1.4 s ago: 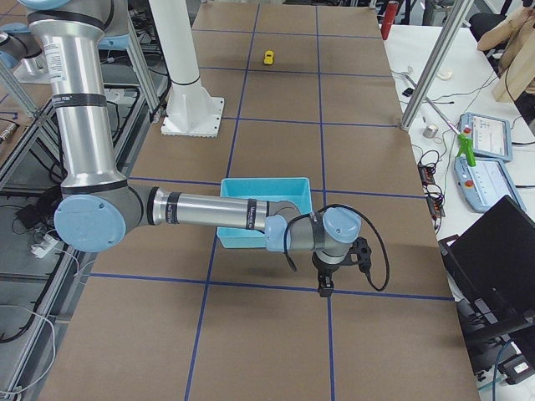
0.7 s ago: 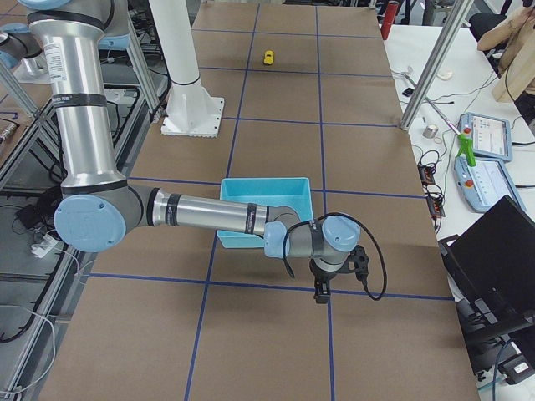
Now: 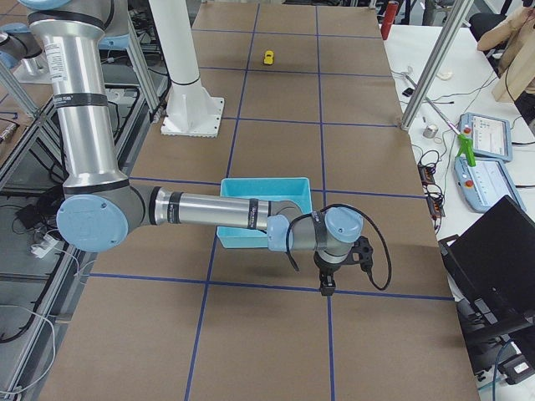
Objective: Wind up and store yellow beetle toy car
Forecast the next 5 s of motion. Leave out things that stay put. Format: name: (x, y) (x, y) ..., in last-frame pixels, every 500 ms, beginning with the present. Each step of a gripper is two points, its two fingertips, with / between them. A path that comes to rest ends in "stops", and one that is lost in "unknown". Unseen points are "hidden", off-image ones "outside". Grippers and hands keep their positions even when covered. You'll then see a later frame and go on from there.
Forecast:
robot's left gripper: outside outside outside outside outside/(289, 1) (287, 17)/(273, 19) (281, 36)/(265, 37) (278, 42)/(261, 42) (276, 48)/(260, 47) (275, 50)/(260, 49) (275, 53)/(260, 52)
robot's right gripper: (318, 262)/(321, 291) (320, 257)/(323, 286) (318, 258)/(322, 287) (317, 248)/(320, 277) (313, 249)/(315, 277) stops

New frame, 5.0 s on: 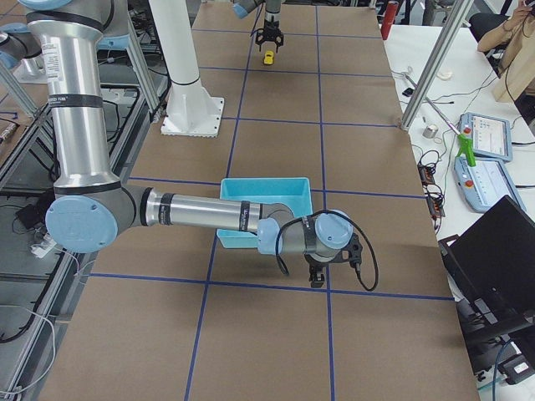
robot's left gripper: (275, 53)/(260, 52) (273, 57)/(258, 56) (273, 58)/(258, 57) (274, 60)/(259, 59) (275, 61)/(260, 60) (276, 61)/(261, 60) (274, 61)/(262, 61) (272, 62)/(264, 61) stops

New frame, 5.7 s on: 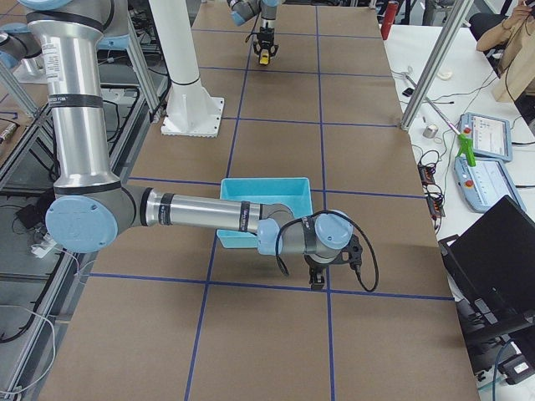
yellow beetle toy car: (264, 58) (266, 56) (268, 54) (269, 52) (269, 50) (270, 49) stops
robot's left gripper: (268, 63)/(260, 62) (270, 61)/(262, 60) (272, 60)/(263, 59) (273, 59)/(265, 58) (273, 55)/(265, 54) (273, 53)/(265, 52) (273, 52)/(266, 51) (274, 50)/(266, 49) stops

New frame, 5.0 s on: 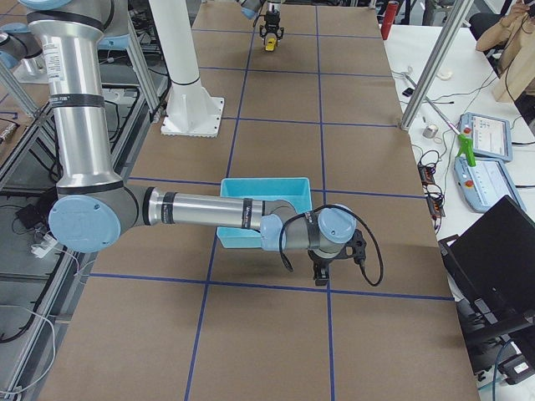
yellow beetle toy car: (270, 44) (259, 87) (248, 130) (242, 155) (237, 175) hidden hidden hidden hidden hidden (236, 179)
robot's left gripper: (275, 47)/(265, 46) (278, 44)/(264, 43) (278, 44)/(264, 43) (280, 42)/(266, 41) (281, 41)/(267, 40) (284, 37)/(270, 38) (289, 31)/(276, 33) (292, 20)/(282, 24) (294, 13)/(286, 17) (293, 5)/(287, 10) outside/(288, 3)
robot's right gripper: (313, 249)/(316, 278) (313, 249)/(316, 278) (313, 249)/(316, 278) (314, 248)/(316, 277) (315, 245)/(318, 274) (318, 233)/(324, 260) (316, 203)/(328, 227) (314, 175)/(331, 192) (295, 155)/(314, 167) (272, 146)/(293, 153) (259, 149)/(280, 151)

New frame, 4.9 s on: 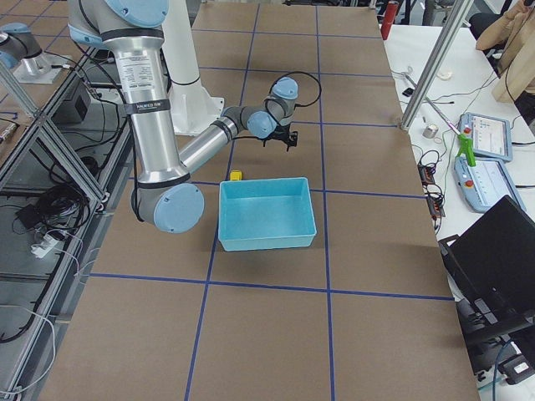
yellow beetle toy car: (236, 179) (236, 179) (236, 179) (236, 179) (236, 179) (236, 179) (236, 179) (236, 179) (236, 176) (241, 176) (255, 185)
robot's right gripper: (262, 147)/(284, 150) (248, 156)/(270, 157) (229, 163)/(251, 162) (223, 167)/(244, 167) (222, 169)/(243, 171) (221, 172)/(242, 172) (223, 175)/(244, 174) (223, 179)/(244, 179) (227, 179)/(241, 179) (234, 161)/(244, 162) (244, 154)/(255, 155)

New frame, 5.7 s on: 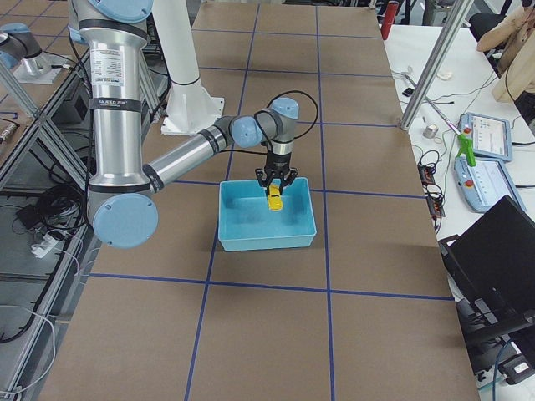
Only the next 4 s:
yellow beetle toy car: (274, 198) (273, 206) (271, 213) (270, 218) stops
robot's right gripper: (267, 195)/(279, 195) (269, 212)/(281, 212) (267, 212)/(278, 212) (263, 212)/(274, 213) (256, 204)/(278, 204) (266, 193)/(291, 196) (312, 216)/(337, 232) (332, 230)/(341, 259) (329, 243)/(327, 274)

